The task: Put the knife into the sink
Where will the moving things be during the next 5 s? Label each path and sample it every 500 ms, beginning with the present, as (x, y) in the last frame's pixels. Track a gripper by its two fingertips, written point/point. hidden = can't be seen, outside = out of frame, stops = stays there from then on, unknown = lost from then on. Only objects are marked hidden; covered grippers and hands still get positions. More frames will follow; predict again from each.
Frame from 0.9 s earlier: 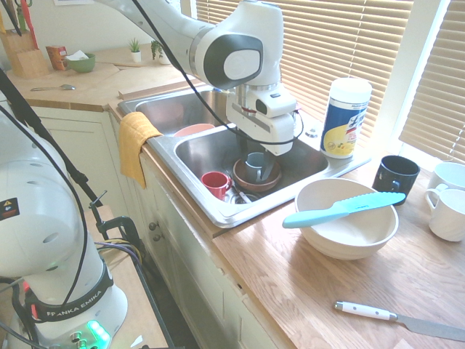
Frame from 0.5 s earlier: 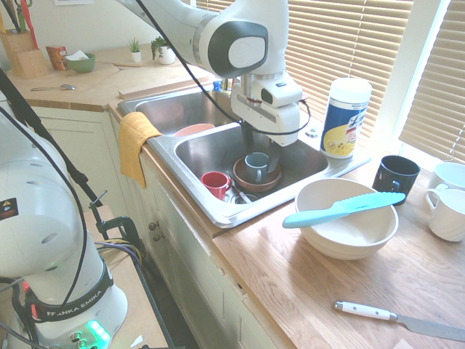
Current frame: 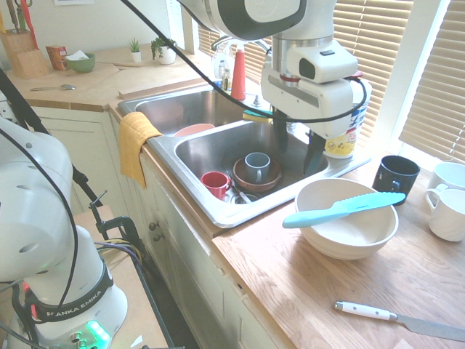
light blue plastic knife: (344, 209) (344, 209) (344, 209) (344, 209) (343, 208) (340, 203) (347, 172) (280, 125) (256, 152) (260, 171) (264, 189)
gripper: (309, 170)/(285, 150) (323, 212)/(297, 184) (333, 225)/(308, 196) (339, 228)/(315, 201) (331, 222)/(317, 207) (325, 214)/(319, 209) (333, 185)/(327, 181) (281, 134)/(276, 132) (255, 156)/(250, 154) (268, 181)/(264, 180) (263, 196)/(260, 194)

